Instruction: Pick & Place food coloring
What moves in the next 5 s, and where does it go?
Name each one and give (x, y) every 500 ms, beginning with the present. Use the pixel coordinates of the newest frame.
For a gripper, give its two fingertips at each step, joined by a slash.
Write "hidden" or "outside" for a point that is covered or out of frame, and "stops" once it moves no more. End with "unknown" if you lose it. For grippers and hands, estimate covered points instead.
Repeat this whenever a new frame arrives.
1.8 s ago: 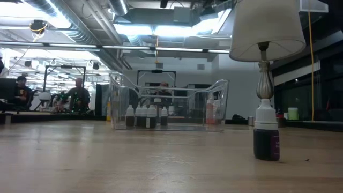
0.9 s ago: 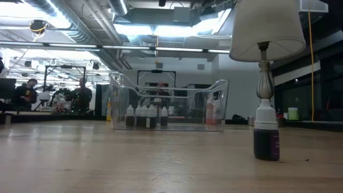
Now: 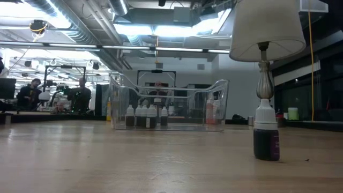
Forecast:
pink-label dropper bottle: (162, 1) (166, 7) (171, 35) (169, 68) (167, 85) (166, 95) (164, 99) (163, 105) (157, 110) (156, 116) (154, 116)
robot's right gripper: outside outside (167, 34)/(167, 37) (171, 63)/(172, 65) (170, 81)/(171, 83) (171, 89)/(173, 90) (164, 94)/(167, 95) (163, 100)/(168, 101) (157, 105)/(161, 106) (155, 114)/(160, 115) (152, 114)/(158, 115)

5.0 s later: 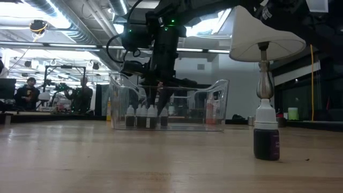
robot's right gripper: (152, 114)/(158, 115) (153, 114)/(159, 115) (154, 114)/(159, 115) (148, 114)/(162, 116) (157, 88)/(170, 91) (185, 45)/(200, 49) outside outside outside outside outside

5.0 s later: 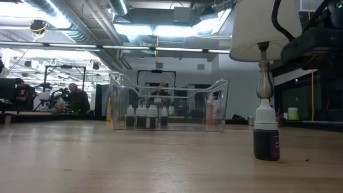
red-label dropper bottle: hidden (315, 94) (219, 46) (185, 50) (171, 83) (167, 102) (168, 109) (165, 115) (162, 117) stops
robot's right gripper: outside (323, 86)/(331, 87) (219, 38)/(224, 41) (184, 42)/(188, 45) (161, 82)/(165, 83) (169, 94)/(173, 95) (168, 103)/(172, 104) (162, 113)/(166, 113) (160, 113)/(166, 114) (164, 102)/(171, 103) (186, 58)/(194, 59)

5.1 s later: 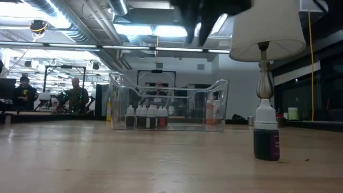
purple-label dropper bottle: (266, 131) (266, 131) (266, 131) (266, 131) (266, 131) (266, 131) (263, 131) (253, 103) (238, 62) hidden hidden
robot's right gripper: (191, 48)/(200, 50) (259, 7)/(274, 10) outside (240, 64)/(294, 68) (248, 116)/(283, 110) (254, 134)/(282, 128) (257, 134)/(275, 130) (257, 119)/(273, 116) (232, 33)/(244, 36) outside outside

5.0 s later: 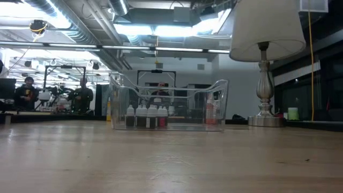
purple-label dropper bottle: hidden (194, 13) (176, 66) (167, 100) (163, 110) (162, 116) stops
robot's right gripper: outside (193, 14)/(197, 17) (173, 64)/(178, 66) (163, 98)/(169, 99) (161, 108)/(167, 108) (160, 116)/(166, 116) (158, 117)/(167, 116) (158, 95)/(171, 96) (186, 22)/(196, 25) outside outside

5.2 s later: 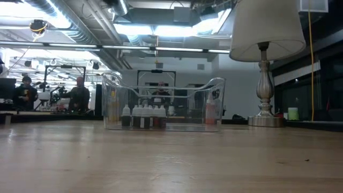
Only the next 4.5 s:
yellow squeeze bottle: (113, 108) (113, 108) (113, 108) (113, 108) (113, 108) (115, 102) (123, 74) (143, 45) (170, 53) (176, 75)
robot's left gripper: (113, 5)/(118, 3) (115, 45)/(117, 43) (113, 83)/(116, 81) (112, 96)/(115, 95) (111, 104)/(115, 104) (111, 105)/(114, 105) (126, 70)/(127, 68) (134, 40)/(135, 35) (169, 50)/(170, 45) (177, 72)/(175, 69)

